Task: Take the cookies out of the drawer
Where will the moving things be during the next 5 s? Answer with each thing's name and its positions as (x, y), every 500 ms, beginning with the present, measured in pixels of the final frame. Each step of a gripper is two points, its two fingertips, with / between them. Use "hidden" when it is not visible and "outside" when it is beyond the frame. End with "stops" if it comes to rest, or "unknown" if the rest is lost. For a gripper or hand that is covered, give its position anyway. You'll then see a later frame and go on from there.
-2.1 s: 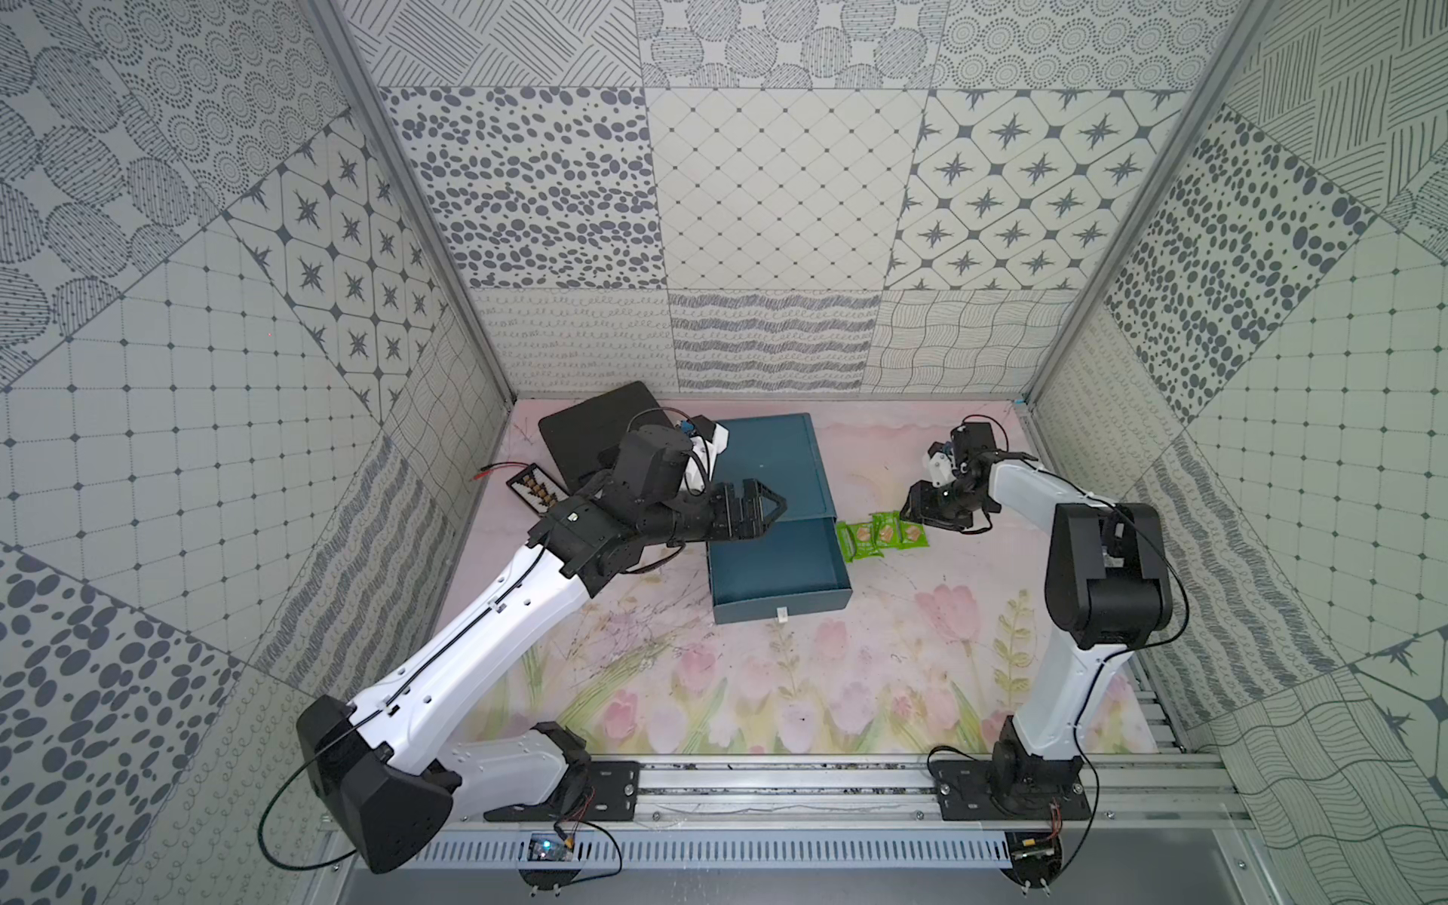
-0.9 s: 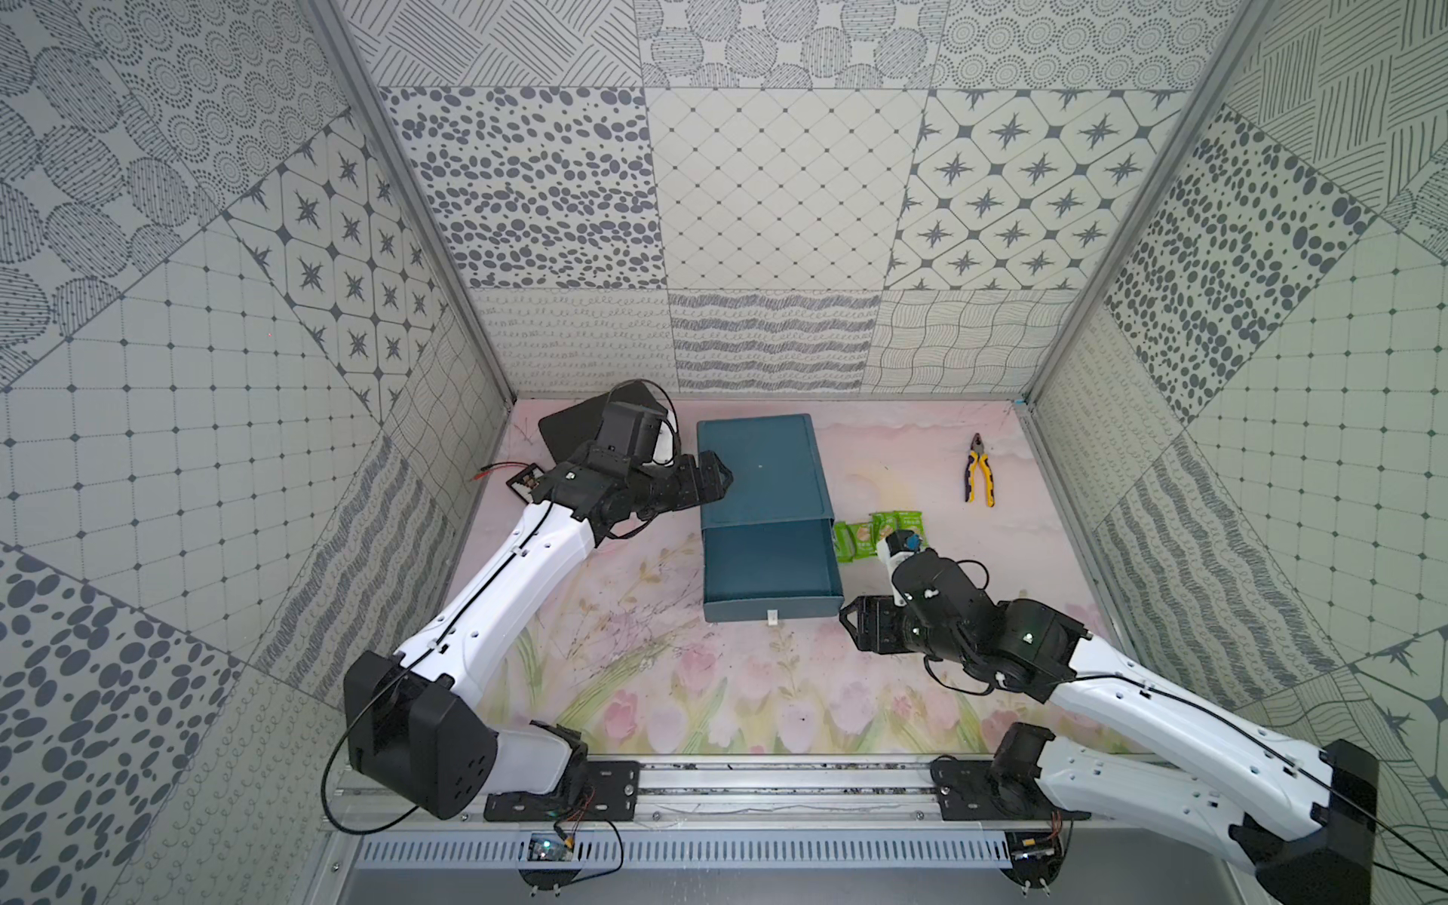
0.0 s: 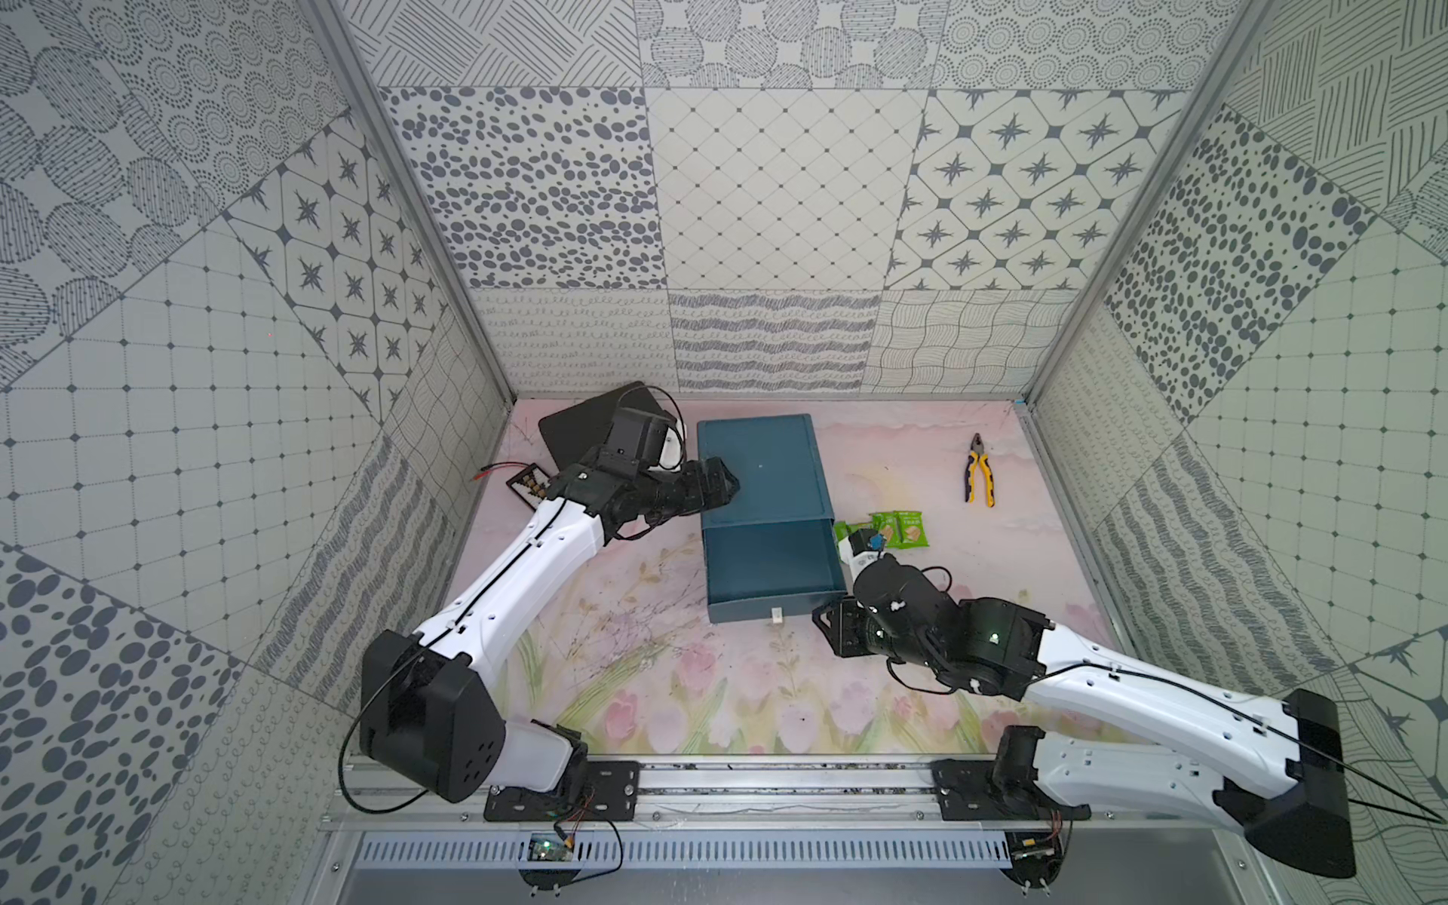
teal upper drawer: (774, 563) (769, 538) (765, 516) stops
robot's right gripper: (813, 614)/(827, 613) (798, 573)/(809, 573) (788, 534)/(796, 536) (776, 526)/(789, 528) (771, 559)/(784, 562) (762, 556)/(773, 561) (770, 550)/(781, 557) (768, 553)/(772, 556) (762, 551)/(763, 552) (757, 570)/(758, 570) (760, 605)/(762, 605)

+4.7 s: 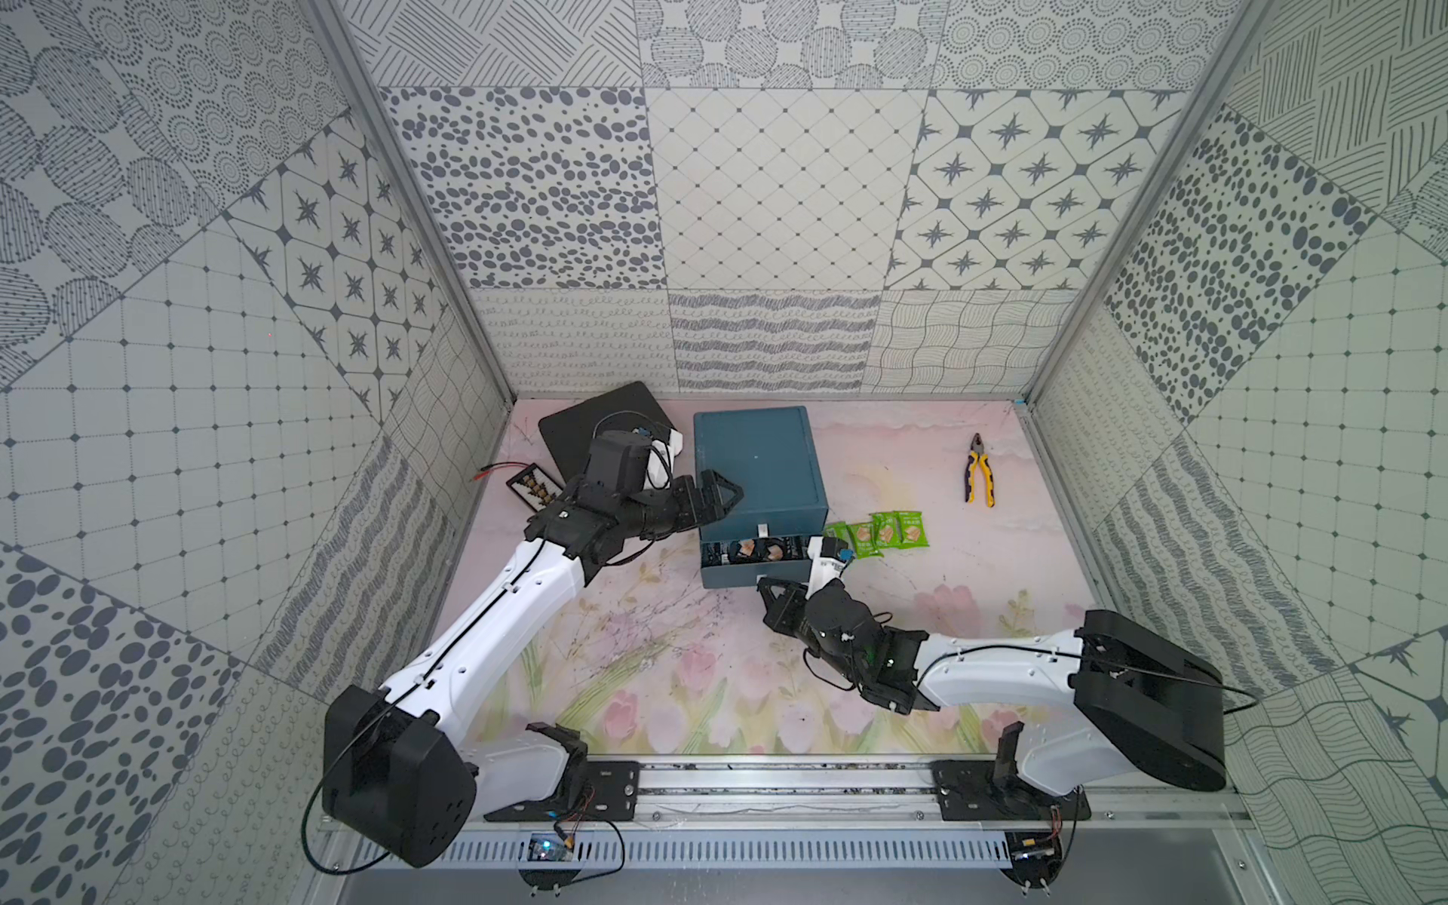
teal lower drawer: (760, 552) (760, 575) (763, 582) (763, 585) (763, 586) (763, 586) (763, 586) (758, 584) stops
black cookie packet: (744, 545) (747, 570) (748, 579) (747, 582) (747, 584) (747, 584) (747, 584) hidden hidden hidden (738, 584)
black cookie packet: (720, 554) (722, 579) (724, 589) stops
robot's left gripper: (699, 510)/(742, 494) (700, 512)/(744, 497) (702, 514)/(748, 499) (700, 513)/(747, 498) (699, 512)/(746, 497) (674, 531)/(723, 518) (658, 576)/(707, 561) (659, 591)/(706, 573) (664, 592)/(709, 572) (664, 590)/(709, 570) (670, 561)/(715, 541)
robot's right gripper: (758, 584)/(760, 585) (762, 615)/(764, 616) (763, 628)/(766, 628) (763, 633)/(766, 634) (759, 637)/(783, 639) (778, 574)/(805, 578) (750, 584)/(780, 584) (732, 592)/(762, 589) (726, 590)/(744, 588) (745, 588)/(747, 587) (749, 594)/(752, 593)

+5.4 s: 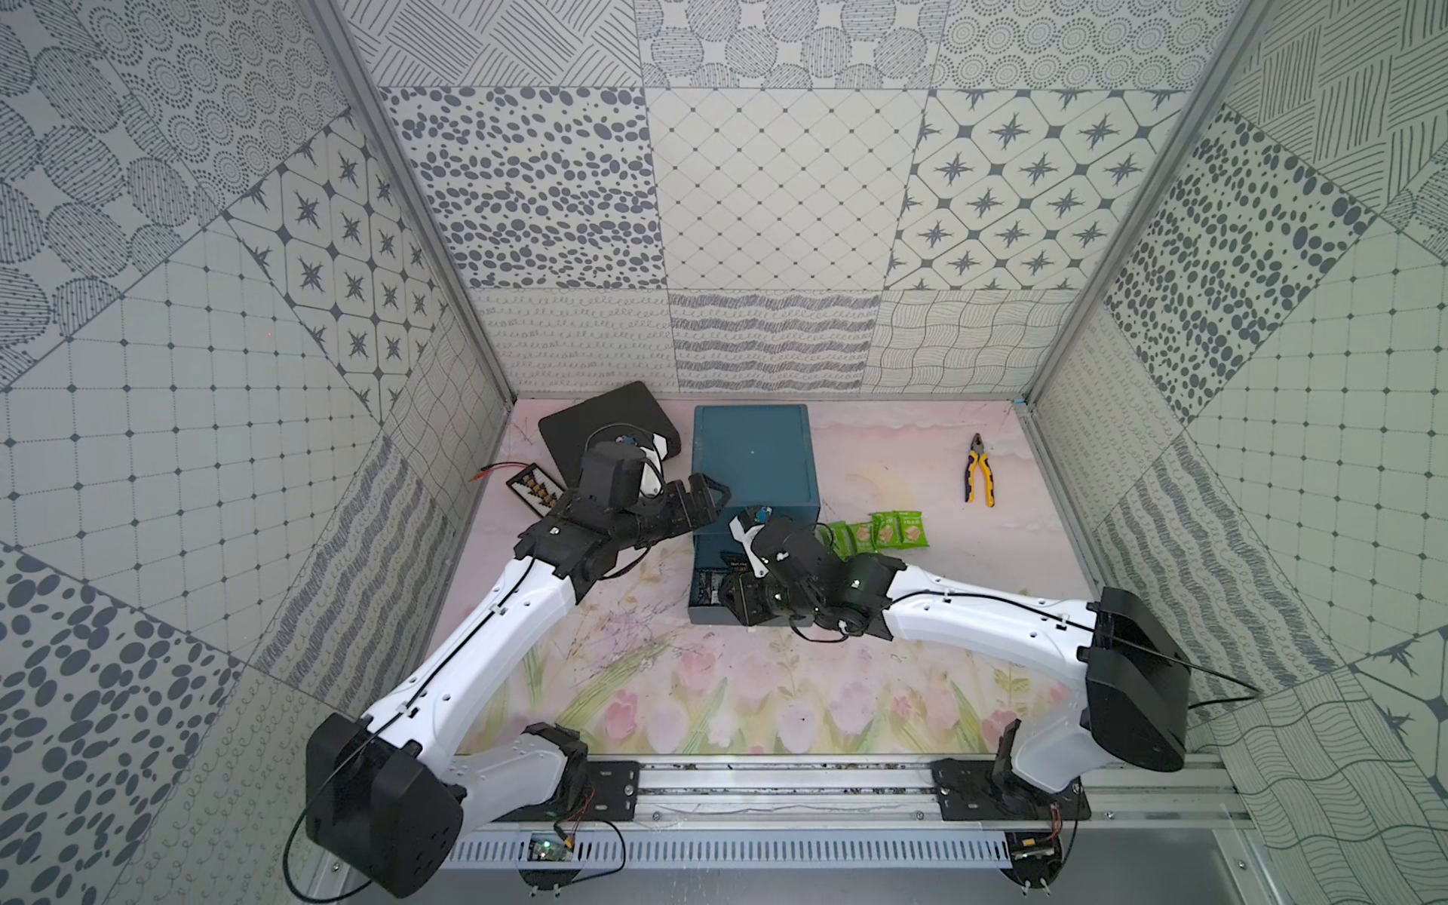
robot's left gripper: (683, 512)/(728, 493) (690, 500)/(735, 482) (687, 496)/(733, 478) (666, 531)/(712, 512) (654, 550)/(701, 530) (654, 551)/(700, 531) (657, 549)/(703, 528) (667, 529)/(712, 510) (700, 531)/(745, 519) stops
robot's right gripper: (719, 596)/(735, 592) (703, 610)/(717, 603) (715, 603)/(738, 593) (717, 600)/(755, 593) (718, 595)/(752, 591) (738, 583)/(745, 582) (754, 576)/(760, 575) (781, 564)/(786, 563) (861, 565)/(867, 565) (854, 592)/(859, 593) (837, 591)/(864, 593)

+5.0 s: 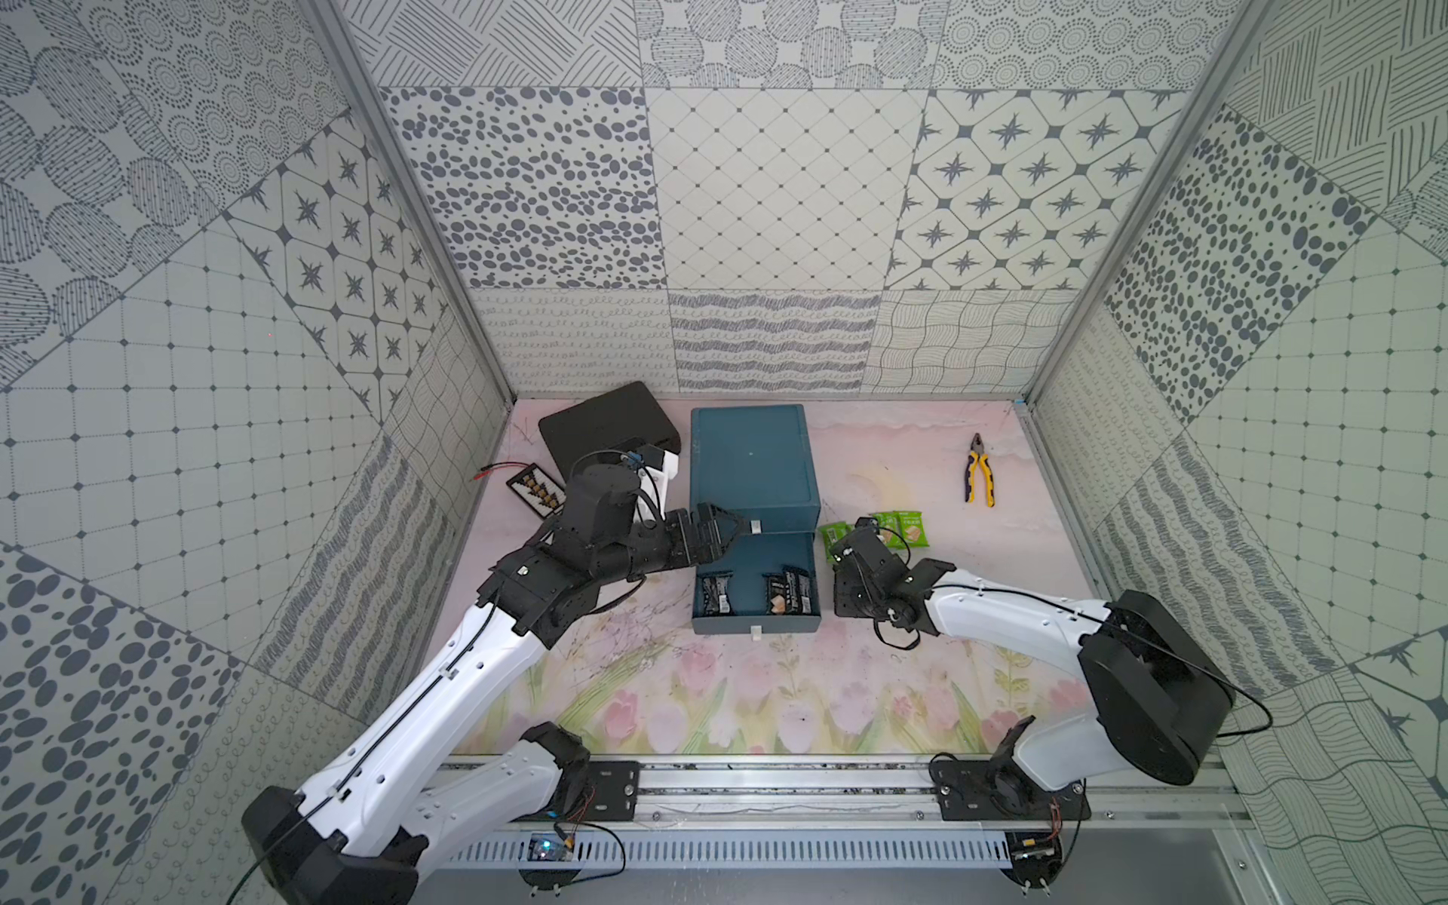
robot's left gripper: (695, 532)/(742, 522) (687, 534)/(734, 525) (683, 535)/(731, 526) (676, 539)/(725, 529) (657, 576)/(706, 559) (647, 582)/(692, 559) (659, 583)/(698, 559) (664, 580)/(702, 556) (664, 576)/(702, 552) (663, 572)/(701, 548) (674, 594)/(710, 568)
robot's right gripper: (837, 591)/(864, 593) (851, 574)/(868, 578) (842, 582)/(854, 585) (844, 568)/(867, 575) (820, 548)/(845, 549) (749, 576)/(773, 575) (721, 592)/(747, 591) (706, 592)/(729, 591) (714, 588)/(716, 588) (733, 574)/(739, 574) (739, 581)/(763, 581)

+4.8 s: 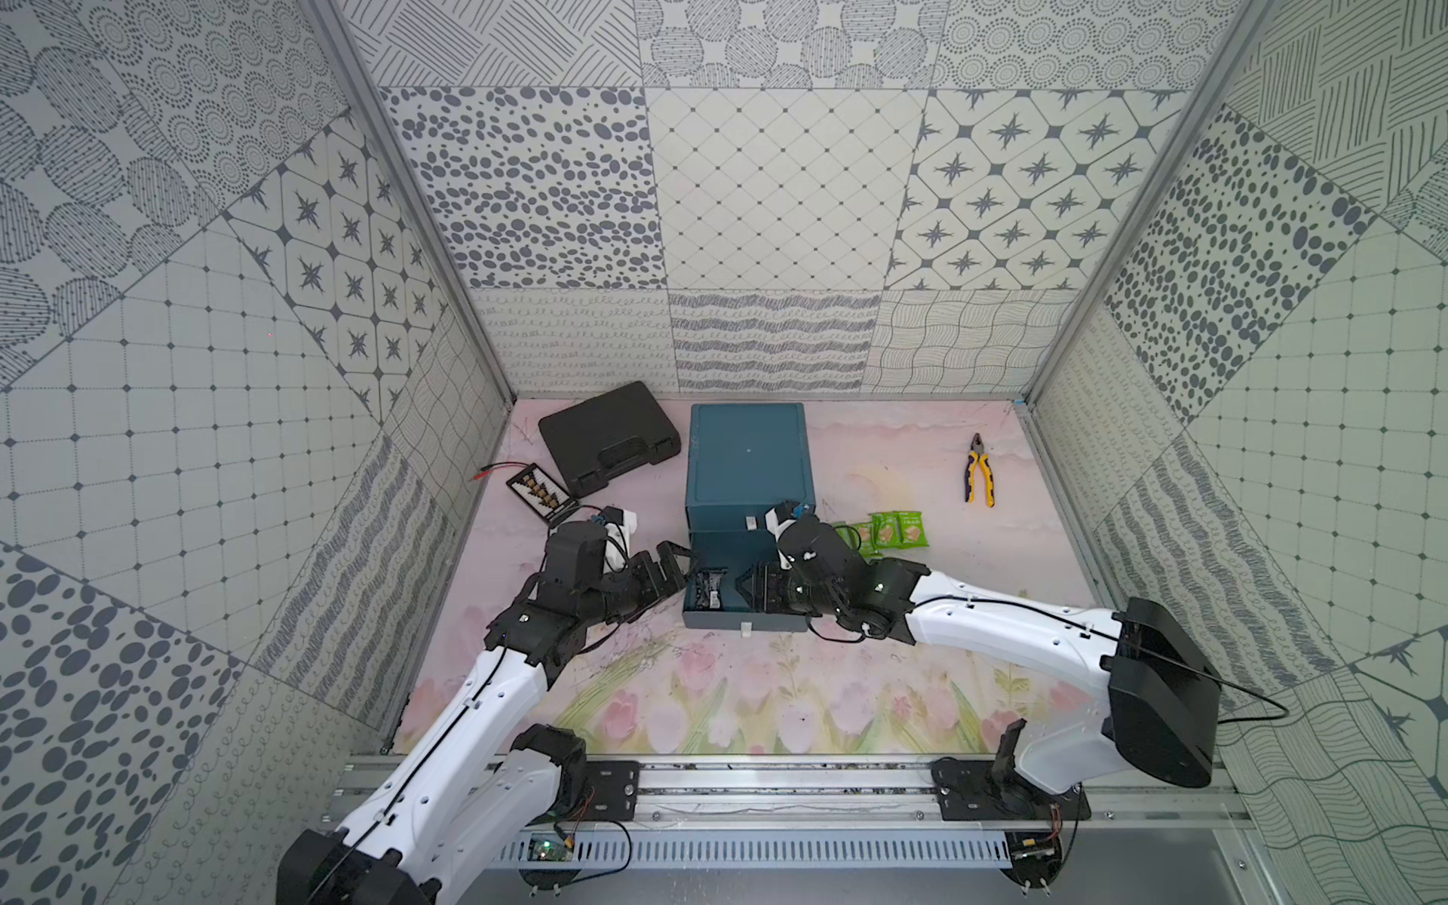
robot's left gripper: (666, 584)/(703, 559) (690, 602)/(727, 579) (681, 588)/(721, 567) (647, 565)/(688, 538) (647, 574)/(687, 545) (647, 561)/(686, 533) (664, 489)/(703, 464) (683, 480)/(720, 456) (688, 499)/(725, 475) stops
robot's right gripper: (736, 583)/(761, 583) (749, 584)/(772, 584) (730, 588)/(762, 586) (714, 593)/(747, 591) (709, 589)/(727, 588) (730, 588)/(732, 588) (736, 576)/(756, 574) (741, 572)/(773, 570) (714, 588)/(751, 586) (706, 593)/(742, 590) (705, 594)/(722, 592)

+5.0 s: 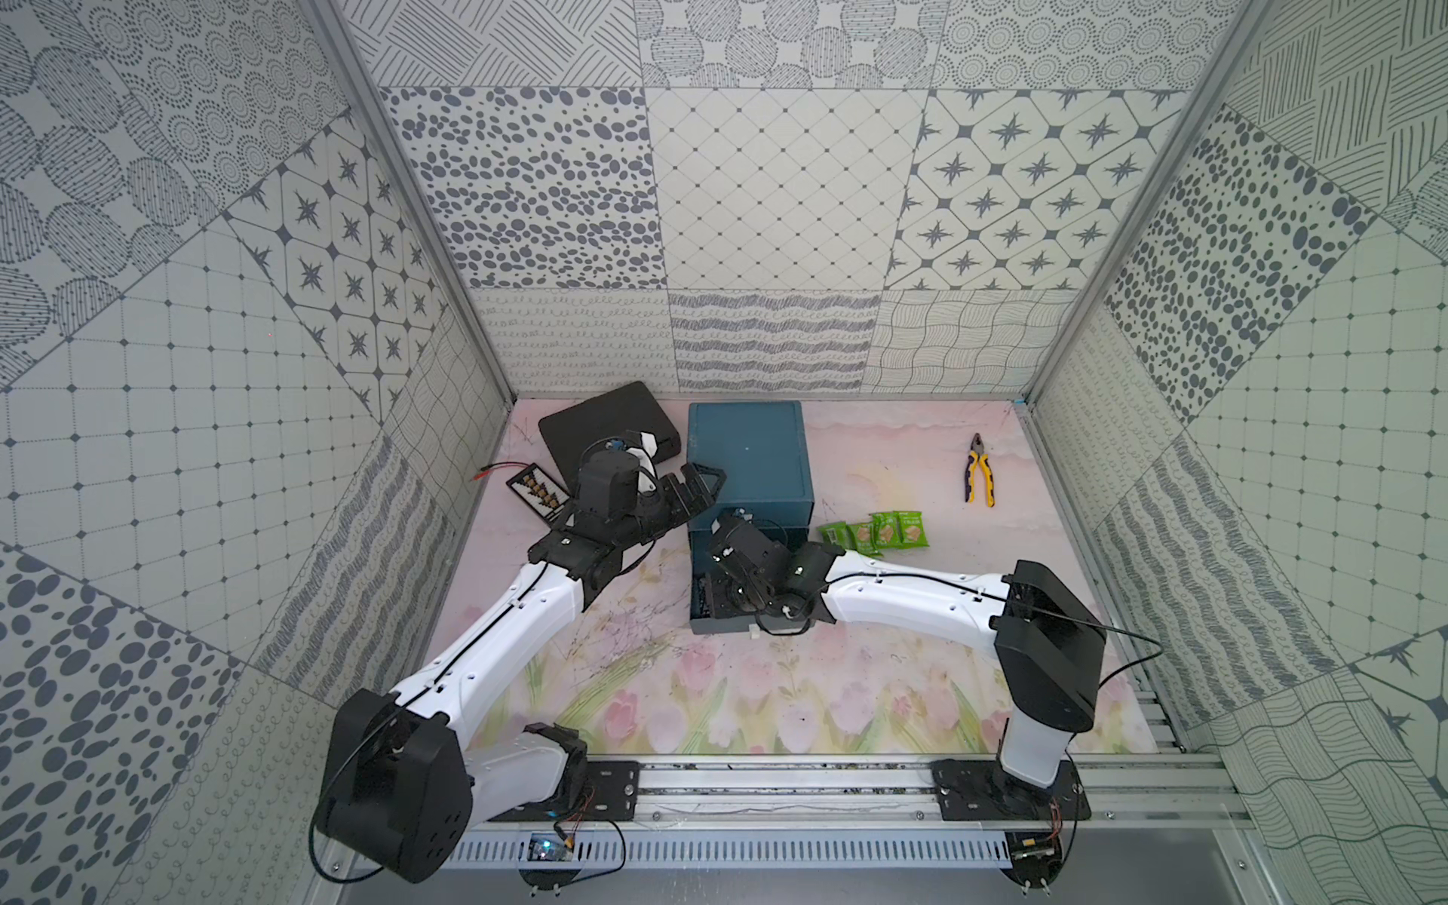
black cookie packet: (710, 595) (720, 586) (760, 566) (869, 577) (876, 588) (873, 588) (871, 588) (871, 588) hidden hidden hidden
robot's left gripper: (687, 500)/(724, 476) (686, 494)/(724, 469) (668, 488)/(711, 466) (672, 535)/(720, 521) (704, 559)/(752, 549) (699, 549)/(749, 540) (676, 515)/(728, 503) (663, 493)/(711, 474) (678, 495)/(723, 475) (686, 491)/(729, 472) (687, 486)/(729, 467)
robot's right gripper: (705, 594)/(722, 592) (720, 584)/(727, 583) (759, 560)/(765, 559) (866, 575)/(873, 575) (875, 587)/(881, 588) (858, 590)/(874, 592) (851, 546)/(881, 551) (795, 559)/(824, 558) (761, 580)/(791, 578) (769, 585)/(793, 582) (778, 579)/(780, 579)

